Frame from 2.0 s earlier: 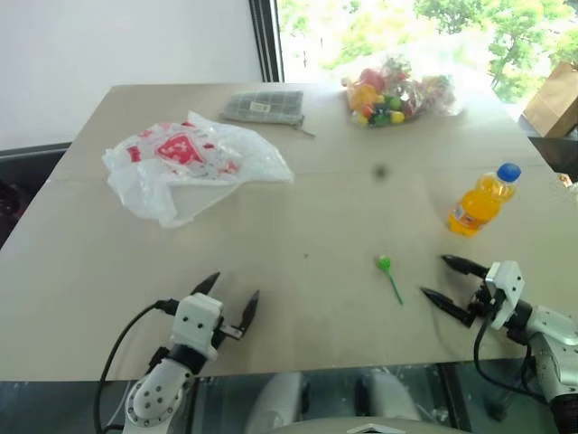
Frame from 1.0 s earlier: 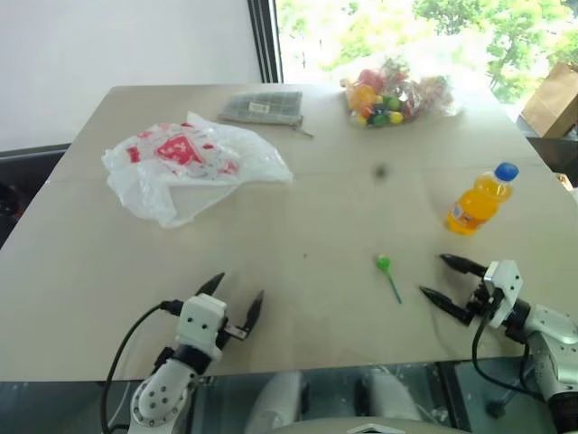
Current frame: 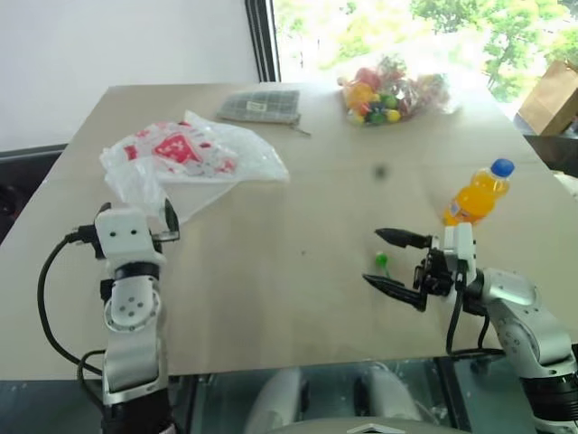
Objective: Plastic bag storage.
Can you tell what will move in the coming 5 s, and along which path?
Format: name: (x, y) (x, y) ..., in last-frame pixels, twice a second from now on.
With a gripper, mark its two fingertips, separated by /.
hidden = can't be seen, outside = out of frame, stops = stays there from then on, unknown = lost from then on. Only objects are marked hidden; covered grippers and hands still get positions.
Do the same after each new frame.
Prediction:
white plastic bag with red print: (188, 167) (188, 167) (188, 167) (188, 167) (191, 175) (203, 186) (214, 198) (224, 208) (216, 209) stops
green lollipop: (387, 274) (387, 274) (387, 274) (387, 274) (387, 274) hidden hidden hidden (277, 186) (279, 196) (280, 197)
orange soda bottle with blue cap: (476, 197) (476, 197) (476, 197) (476, 197) (476, 197) (474, 195) (472, 192) (470, 190) (461, 185) stops
left gripper: (109, 203)/(167, 199) (130, 219)/(182, 212) (154, 218)/(177, 216) (179, 218)/(185, 217) (213, 229)/(219, 229) (239, 244)/(245, 246) (264, 262)/(270, 265) (284, 280)/(289, 284) (284, 268)/(290, 271) (273, 261)/(278, 263) (272, 260)/(278, 263)
right gripper: (362, 275)/(375, 231) (364, 273)/(376, 230) (366, 275)/(379, 234) (388, 283)/(405, 250) (369, 280)/(390, 253) (341, 263)/(350, 248) (294, 248)/(299, 238) (249, 228)/(251, 222) (267, 182)/(270, 178) (301, 190)/(319, 165) (362, 168)/(394, 146)

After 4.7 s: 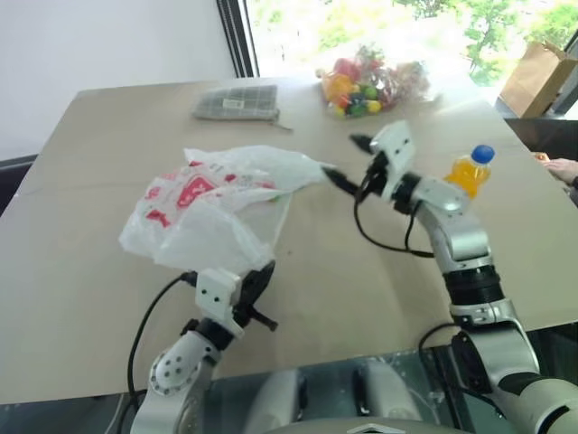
white plastic bag with red print: (215, 207) (219, 207) (222, 206) (227, 206) (232, 205) (237, 204) (220, 209) (215, 208) (213, 207) (210, 207) (213, 201)
green lollipop: (278, 198) (281, 197) (284, 196) hidden hidden hidden hidden hidden (279, 185) stops
orange soda bottle with blue cap: (460, 184) (463, 185) (465, 186) (430, 185) (395, 183) (383, 184) (341, 205) (276, 198) (233, 190) stops
left gripper: (270, 259)/(275, 261) (274, 262)/(279, 264) (276, 264)/(282, 267) (273, 264)/(279, 267) (270, 265)/(276, 267) (270, 263)/(275, 265) (269, 265)/(275, 268) (270, 265)/(276, 267) (271, 264)/(277, 266) (271, 264)/(277, 266) (262, 248)/(268, 250)
right gripper: (322, 167)/(350, 137) (389, 169)/(424, 153) (443, 171)/(480, 166) (407, 172)/(439, 163) (370, 174)/(397, 160) (359, 176)/(382, 159) (315, 213)/(326, 186) (279, 221)/(285, 183) (272, 208)/(282, 169) (295, 184)/(313, 159) (304, 169)/(319, 155)

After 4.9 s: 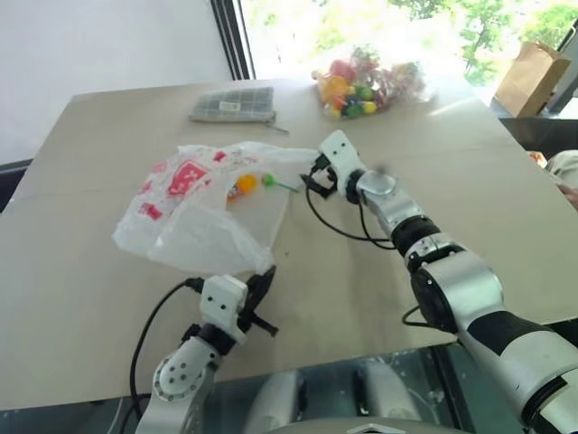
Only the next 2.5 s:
white plastic bag with red print: (210, 207) (224, 177) (237, 146) (266, 110) (288, 110) (303, 110)
orange soda bottle with blue cap: (229, 190) (229, 187) (228, 184) (285, 175) (303, 177) (300, 181)
left gripper: (271, 264)/(276, 266) (227, 184)/(234, 185) (183, 105)/(191, 105) (124, 30)/(136, 32) (138, 64)/(157, 66) (123, 108)/(168, 112)
right gripper: (300, 175)/(316, 159) (320, 148)/(330, 138) (339, 122)/(344, 117) (413, 26)/(419, 20) (431, 24)/(439, 17) (428, 85)/(441, 72)

